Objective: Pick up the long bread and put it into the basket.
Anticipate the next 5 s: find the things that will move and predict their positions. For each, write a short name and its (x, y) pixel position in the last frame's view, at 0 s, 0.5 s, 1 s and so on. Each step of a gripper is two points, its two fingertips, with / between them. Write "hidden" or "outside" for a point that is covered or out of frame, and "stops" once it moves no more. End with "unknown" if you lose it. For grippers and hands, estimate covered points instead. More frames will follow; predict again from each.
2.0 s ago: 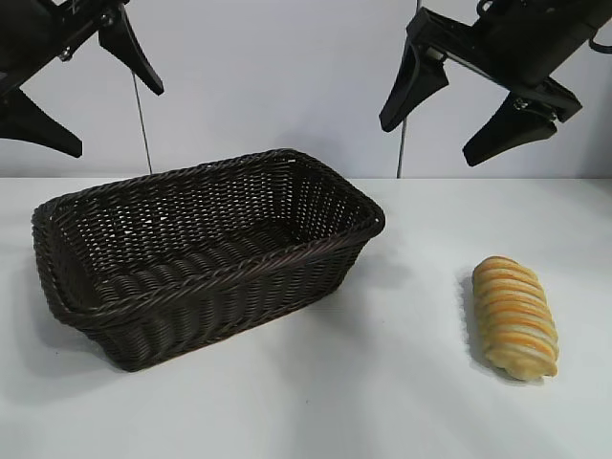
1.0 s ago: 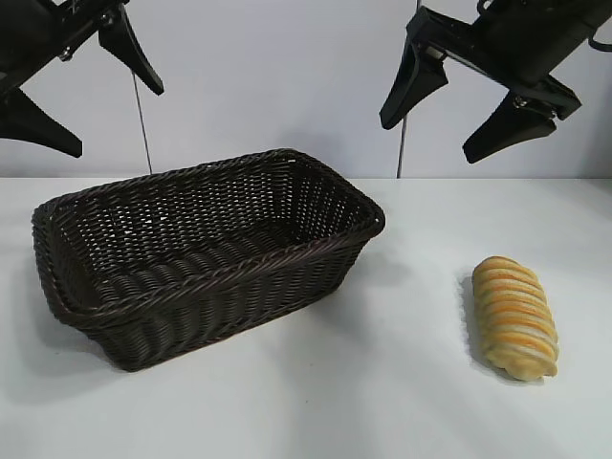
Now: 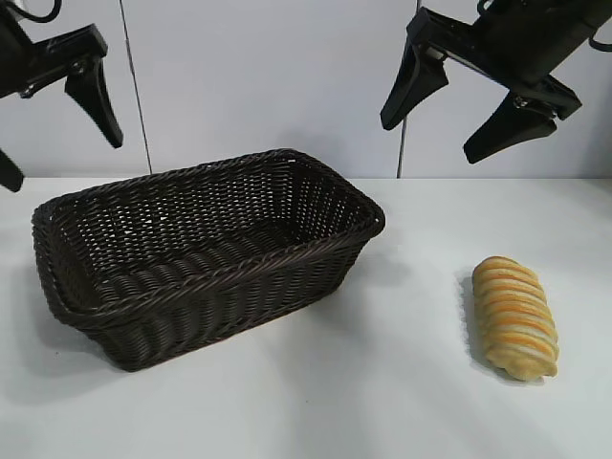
dark wicker basket: (207, 256) (207, 256) (207, 256) (203, 246) (209, 242) (230, 247) (238, 257) (238, 264) stops
left gripper: (17, 189)/(119, 146) (1, 271)/(108, 233) (20, 309)/(108, 278) (47, 263)/(91, 249) (74, 236)/(93, 231) (103, 237)/(121, 231) (107, 242)/(143, 233) (70, 223)/(148, 208) (32, 186)/(129, 175) outside outside

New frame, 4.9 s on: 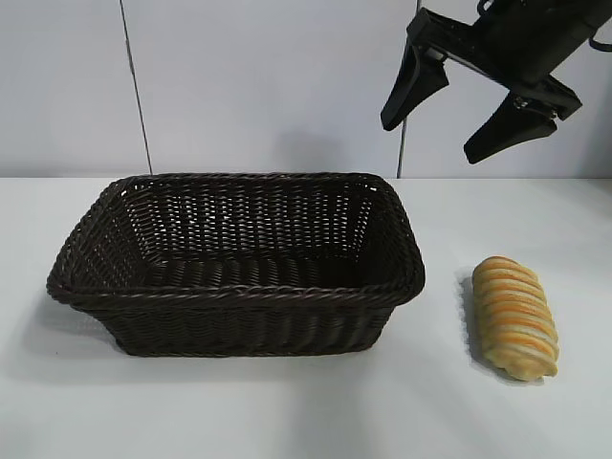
long ridged bread: (514, 317) (514, 317) (514, 317) (514, 317) (514, 317) (514, 317) (514, 317) (514, 317) (515, 310) (520, 262) (514, 159)
right gripper: (385, 129)/(469, 162) (385, 129)/(469, 162) (385, 129)/(469, 162) (398, 130)/(484, 160) (444, 132)/(537, 153) (490, 134)/(591, 145) (500, 184)/(595, 193) (496, 252)/(579, 261) (496, 301)/(563, 309) (515, 253)/(540, 253) (507, 150)/(532, 149)

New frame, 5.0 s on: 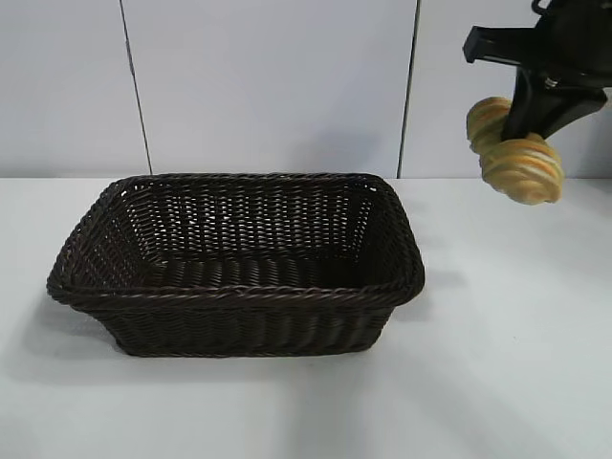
long ridged bread: (514, 151) (367, 141) (286, 207) (263, 230) (250, 259) (248, 268) stops
right gripper: (507, 142)/(532, 141) (365, 142)/(378, 133) (285, 231)/(299, 214) (262, 263)/(278, 242) (241, 229)/(273, 220) (256, 147)/(331, 133) (430, 111)/(522, 102) (566, 88)/(604, 85) outside outside outside

